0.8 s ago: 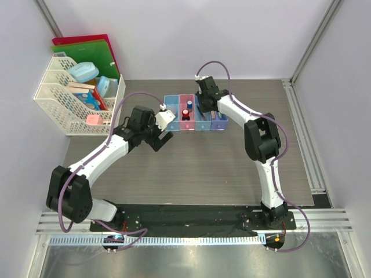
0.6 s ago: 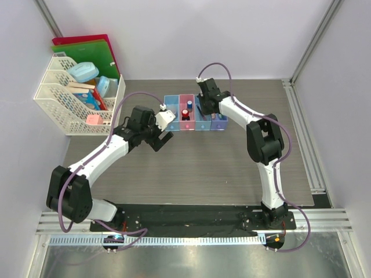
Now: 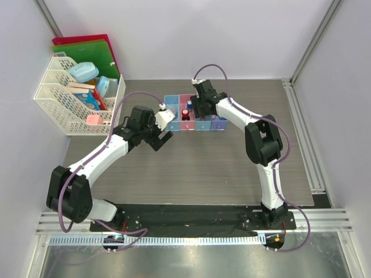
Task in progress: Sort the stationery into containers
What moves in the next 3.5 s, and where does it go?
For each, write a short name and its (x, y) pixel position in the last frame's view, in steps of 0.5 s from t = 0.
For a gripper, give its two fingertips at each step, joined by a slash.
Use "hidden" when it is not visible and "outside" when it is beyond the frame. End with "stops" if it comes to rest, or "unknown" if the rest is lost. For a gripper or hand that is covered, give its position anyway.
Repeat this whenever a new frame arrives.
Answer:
left gripper: (171, 133)/(163, 126) (163, 119)/(153, 115) (152, 123)/(141, 122) (147, 125)/(136, 124) stops
right gripper: (197, 116)/(206, 115) (200, 104)/(211, 101) (232, 130)/(245, 128) (240, 133)/(253, 132) stops

